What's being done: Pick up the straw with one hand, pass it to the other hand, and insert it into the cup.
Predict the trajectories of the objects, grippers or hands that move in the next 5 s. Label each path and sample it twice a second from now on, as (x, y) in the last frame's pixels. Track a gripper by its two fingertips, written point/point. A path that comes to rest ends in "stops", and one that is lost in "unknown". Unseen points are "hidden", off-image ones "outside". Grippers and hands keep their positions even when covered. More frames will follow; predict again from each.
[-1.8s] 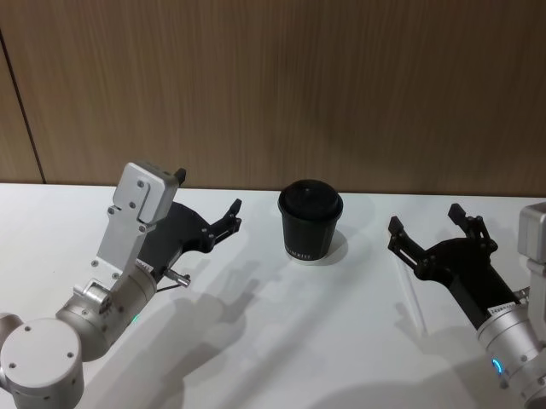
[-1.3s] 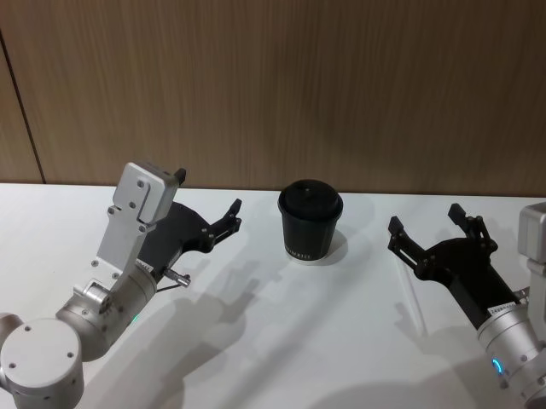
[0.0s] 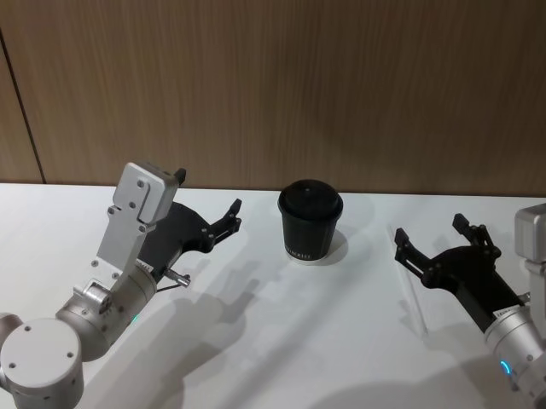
robot's right gripper: (400, 233)/(456, 218) (403, 254)/(457, 236) (397, 275)/(450, 256) (389, 293)/(440, 275) (383, 299)/(433, 280) (389, 301)/(439, 286) (392, 304)/(442, 291) (391, 306)/(441, 293) (391, 307)/(441, 294) stops

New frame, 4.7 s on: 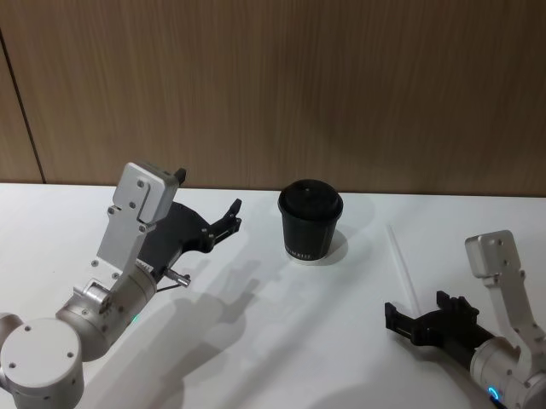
white translucent straw: (407, 279) (407, 279) (407, 279) (400, 278) (390, 276) (394, 272) (406, 258) (423, 217) (421, 185) (397, 168) (365, 160)
robot's right gripper: (389, 309)/(439, 296) (389, 311)/(439, 298) (392, 312)/(435, 301) (404, 310)/(424, 304) (414, 309)/(417, 308) (415, 309)/(416, 308) (431, 294)/(433, 294) (459, 263)/(460, 262) (467, 231)/(468, 230) (456, 210)/(457, 208) (426, 206)/(427, 204)

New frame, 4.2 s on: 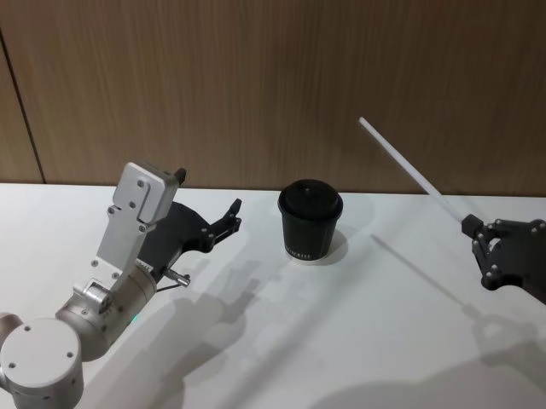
white translucent straw: (416, 173) (384, 165) (352, 157) (334, 154) (327, 154) stops
robot's left gripper: (183, 171)/(236, 202) (183, 171)/(236, 202) (183, 171)/(236, 202) (183, 171)/(236, 202) (183, 171)/(236, 202) (183, 171)/(236, 202) (197, 171)/(248, 202) (224, 168)/(271, 197) (238, 167)/(279, 197) (250, 163)/(284, 194) (263, 148)/(294, 180)
robot's right gripper: (465, 222)/(466, 221) (443, 207)/(445, 205) (413, 206)/(414, 204) (398, 207)/(400, 205) (394, 207)/(396, 205) stops

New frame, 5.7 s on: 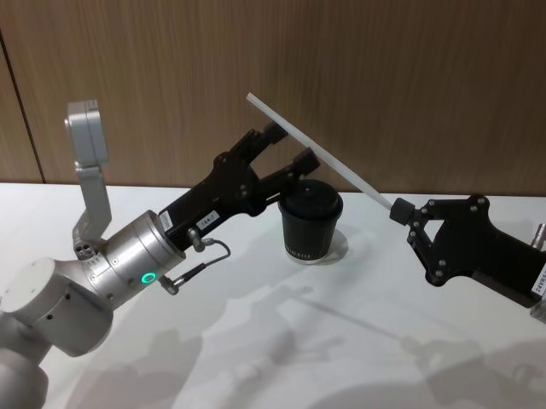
white translucent straw: (326, 153) (326, 153) (326, 153) (325, 155) (324, 158) (324, 160) (324, 162) (319, 154) (312, 145) (304, 130) (298, 116)
robot's left gripper: (284, 124)/(314, 154) (294, 114)/(325, 142) (303, 114)/(326, 135) (309, 121)/(318, 128) (310, 125)/(312, 127) (310, 126)/(311, 127) (310, 126)/(311, 127) (308, 122)/(310, 123) (310, 115)/(311, 116) (309, 98)/(311, 100) (301, 83)/(303, 85)
robot's right gripper: (393, 207)/(394, 205) (393, 207)/(394, 205) (393, 207)/(394, 205) (393, 207)/(394, 205) (393, 207)/(394, 205) (393, 207)/(394, 205) (381, 216)/(397, 191) (371, 231)/(406, 177) (370, 236)/(409, 174) stops

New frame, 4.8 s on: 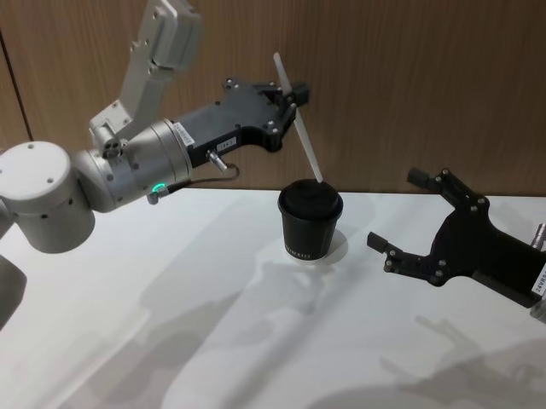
white translucent straw: (299, 118) (296, 112) (300, 118) (298, 123) (298, 129) (297, 134) (300, 139) (301, 167) (298, 178) stops
robot's left gripper: (304, 87)/(305, 89) (303, 83)/(304, 85) (308, 90)/(309, 91) (306, 95)/(308, 97) (306, 101)/(308, 103) (306, 105)/(307, 107) (307, 110)/(309, 112) (310, 111)/(317, 118) (305, 102)/(330, 128) (300, 97)/(337, 136) (301, 102)/(339, 142)
robot's right gripper: (370, 236)/(409, 174) (370, 236)/(409, 174) (370, 236)/(409, 174) (370, 236)/(409, 174) (370, 236)/(409, 174) (370, 236)/(409, 174) (370, 236)/(409, 174) (370, 236)/(409, 174) (370, 236)/(409, 174) (371, 229)/(412, 168) (387, 173)/(437, 121)

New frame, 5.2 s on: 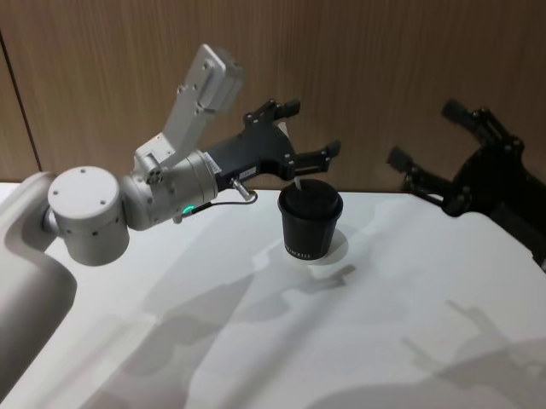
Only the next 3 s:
robot's right gripper: (392, 151)/(446, 104) (384, 123)/(440, 89) (354, 122)/(410, 91) (333, 121)/(391, 88) (327, 121)/(385, 87) stops

